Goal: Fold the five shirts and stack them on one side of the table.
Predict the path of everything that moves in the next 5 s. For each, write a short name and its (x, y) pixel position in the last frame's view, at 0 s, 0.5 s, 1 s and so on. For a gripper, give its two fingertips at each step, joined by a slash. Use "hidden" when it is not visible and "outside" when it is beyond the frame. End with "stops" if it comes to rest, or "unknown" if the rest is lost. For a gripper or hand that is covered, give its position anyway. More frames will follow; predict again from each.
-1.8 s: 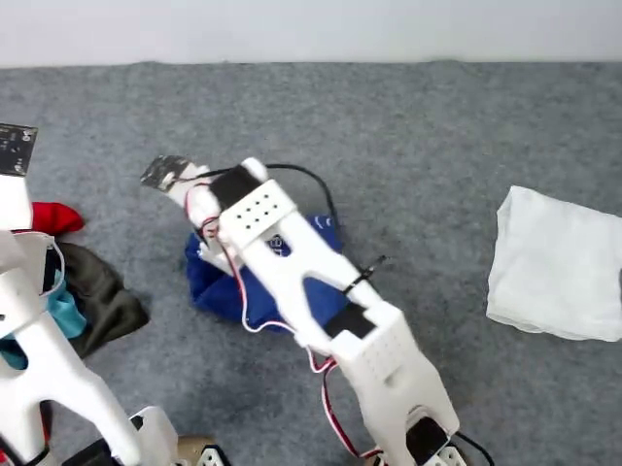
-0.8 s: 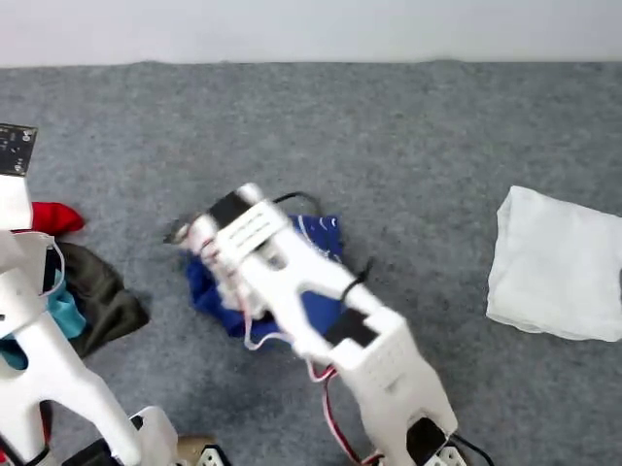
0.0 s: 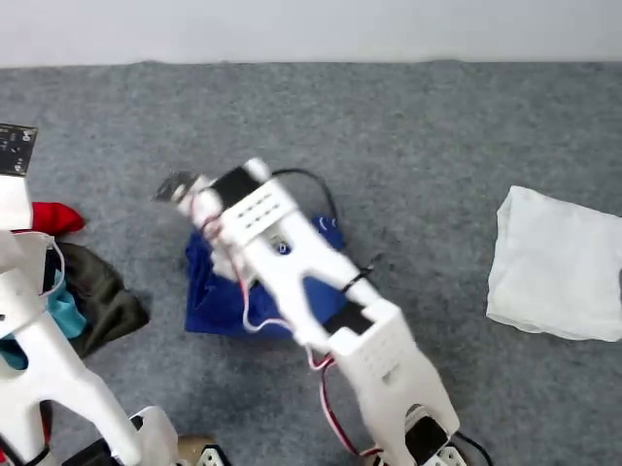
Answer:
blue printed shirt: (263, 276) (264, 273) (264, 273) (264, 273) (264, 274) (264, 274) (264, 274) (265, 273) (282, 272) (341, 254) (355, 238)
left gripper: (56, 260)/(49, 264) (19, 280)/(12, 283) (19, 280)/(12, 283) (19, 280)/(12, 283) (19, 280)/(12, 283) (23, 282)/(15, 286) stops
right gripper: (222, 250)/(227, 245) (189, 301)/(198, 289) (196, 276)/(205, 265) (203, 250)/(212, 240) (210, 225)/(220, 216) (254, 252)/(264, 228) (291, 278)/(298, 241) (299, 290)/(295, 250) (323, 282)/(318, 252) (382, 240)/(378, 224) (388, 214)/(386, 203)

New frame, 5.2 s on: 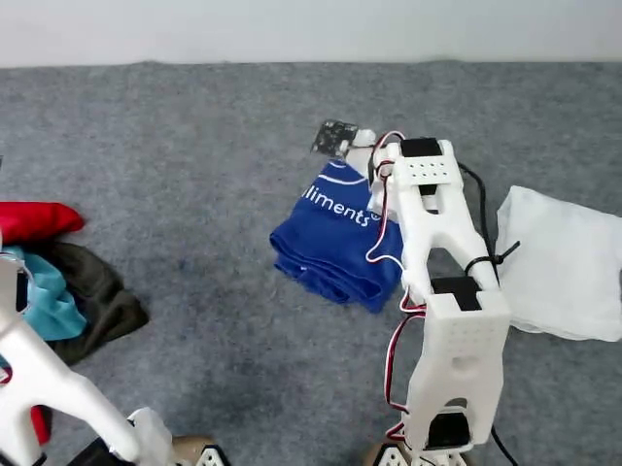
blue printed shirt: (354, 234) (354, 234) (355, 233) (356, 232) (357, 230) (428, 232) (478, 241) (519, 250) (553, 258) (556, 259) (547, 262)
left gripper: (25, 283)/(17, 287) (25, 285)/(17, 289) (25, 285)/(17, 289) (25, 285)/(17, 289) (25, 285)/(17, 289) (25, 285)/(17, 289) (28, 288)/(20, 292) (32, 291)/(24, 295) stops
right gripper: (383, 210)/(381, 198) (352, 216)/(374, 192) (343, 218)/(377, 196) (345, 218)/(381, 202) (367, 211)/(381, 205) (438, 189)/(448, 186) (493, 193)/(503, 190) (541, 205)/(551, 202) (575, 213)/(586, 210) (542, 220)/(563, 210) (494, 265)/(524, 246)

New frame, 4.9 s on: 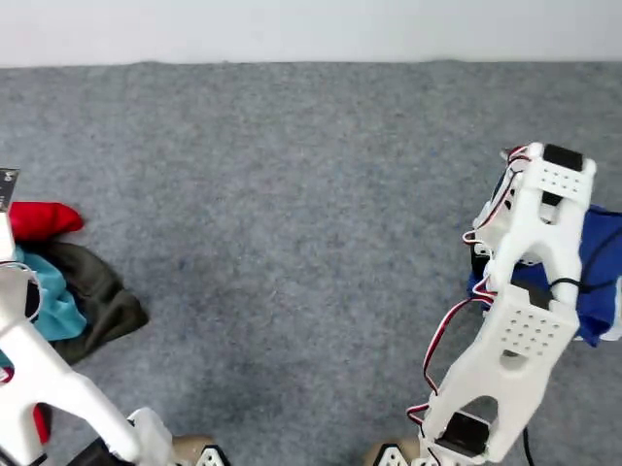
blue printed shirt: (546, 262) (550, 263) (554, 264) (558, 268) stops
dark olive printed shirt: (68, 305) (68, 305) (68, 305) (68, 305) (68, 305) (68, 305) (68, 304) (70, 290) (76, 259) (139, 220) (242, 224)
teal shirt: (19, 303) (19, 303) (19, 303) (19, 303) (19, 303) (19, 303) (19, 303) (20, 299) (22, 291) (41, 270) (65, 252)
left gripper: (35, 293)/(27, 297) (35, 293)/(27, 297) (35, 293)/(27, 297) (35, 293)/(27, 297) (72, 298)/(51, 287) (109, 303)/(74, 278) (115, 296)/(95, 281) (115, 260)/(104, 252) (106, 181)/(96, 175) (159, 102)/(149, 96) (256, 80)/(245, 74)
right gripper: (480, 262)/(511, 241) (551, 278)/(574, 266) (597, 277)/(615, 272) (608, 252)/(620, 249) (580, 274)/(594, 268) (552, 295)/(568, 287) stops

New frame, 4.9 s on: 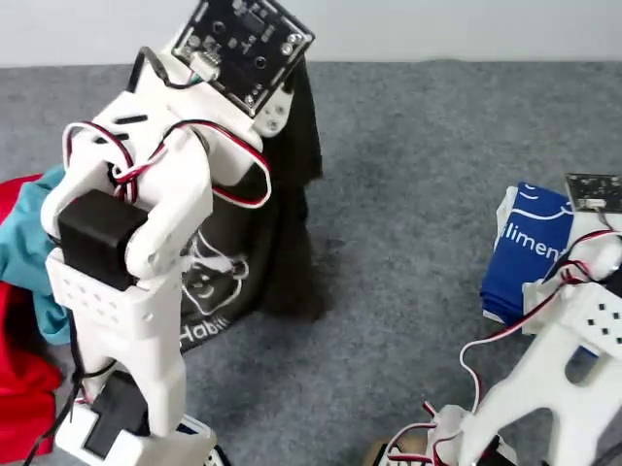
dark olive printed shirt: (239, 221) (252, 237) (250, 230) (254, 239) (261, 250) (262, 250) (262, 250) (266, 247) (290, 231) (301, 247) (309, 264)
left gripper: (253, 76)/(241, 70) (269, 98)/(259, 92) (276, 74)/(266, 68) (288, 86)/(252, 72) (248, 136)/(205, 118) (170, 182)/(142, 167) (92, 228)/(79, 216) (74, 235)/(64, 223) (78, 233)/(68, 221) (163, 206)/(148, 192) (254, 196)/(221, 178)
right gripper: (552, 295)/(568, 287) (538, 291)/(554, 283) (526, 287)/(541, 279) (472, 283)/(490, 271) (412, 287)/(428, 268) (367, 297)/(378, 270) (322, 307)/(327, 273) (325, 299)/(325, 289) (373, 198)/(379, 190) (402, 212)/(408, 204) (422, 284)/(426, 275)

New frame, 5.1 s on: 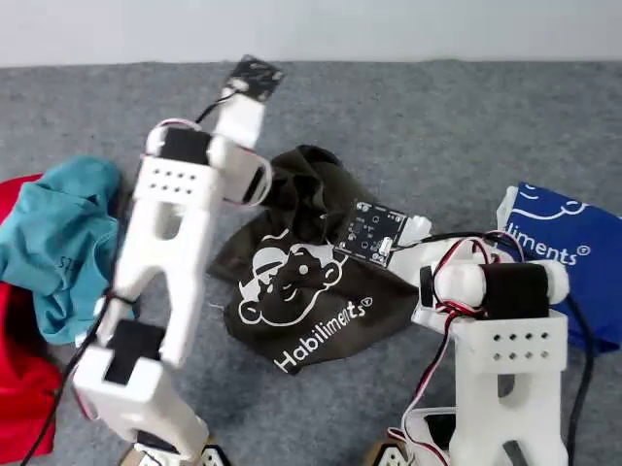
dark olive printed shirt: (311, 267) (311, 268) (311, 268) (310, 258) (306, 206) (299, 164) (289, 137) (275, 189) (280, 227) (301, 221) (311, 208)
left gripper: (272, 194)/(235, 175) (289, 187)/(253, 170) (279, 182)/(249, 169) (254, 162)/(245, 157) (156, 72)/(146, 66) (73, 23)/(66, 16) (12, 36)/(11, 27) outside (8, 35)/(0, 29) (114, 21)/(104, 15) (156, 37)/(147, 31)
right gripper: (426, 299)/(430, 289) (426, 299)/(430, 289) (426, 299)/(430, 289) (438, 281)/(442, 273) (497, 190)/(505, 190) (548, 118)/(558, 121) (587, 73)/(598, 75) (603, 117)/(616, 120) (567, 150)/(581, 153) (499, 126)/(509, 128) (471, 87)/(480, 89)

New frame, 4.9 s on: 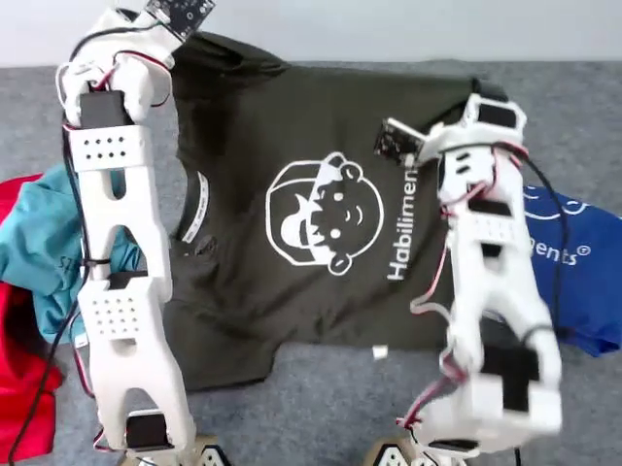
dark olive printed shirt: (311, 208) (311, 209) (311, 225) (313, 214) (312, 206) (311, 201) (309, 196) (303, 188) (309, 206) (302, 196) (298, 199)
left gripper: (155, 31)/(146, 25) (160, 59)/(151, 53) (163, 97)/(155, 89) (163, 85)/(155, 77) (156, 66)/(148, 58) (147, 49)/(139, 41) (136, 31)/(128, 23) (119, 17)/(111, 10) (150, 85)/(142, 78) (123, 34)/(116, 26) (119, 39)/(111, 31)
right gripper: (472, 85)/(482, 87) (464, 92)/(474, 94) (466, 129)/(475, 131) (471, 91)/(481, 93) (472, 74)/(481, 76) (471, 68)/(481, 70) (470, 64)/(480, 66) (466, 62)/(476, 64) (465, 76)/(474, 78) (455, 85)/(465, 87) (451, 93)/(461, 95)

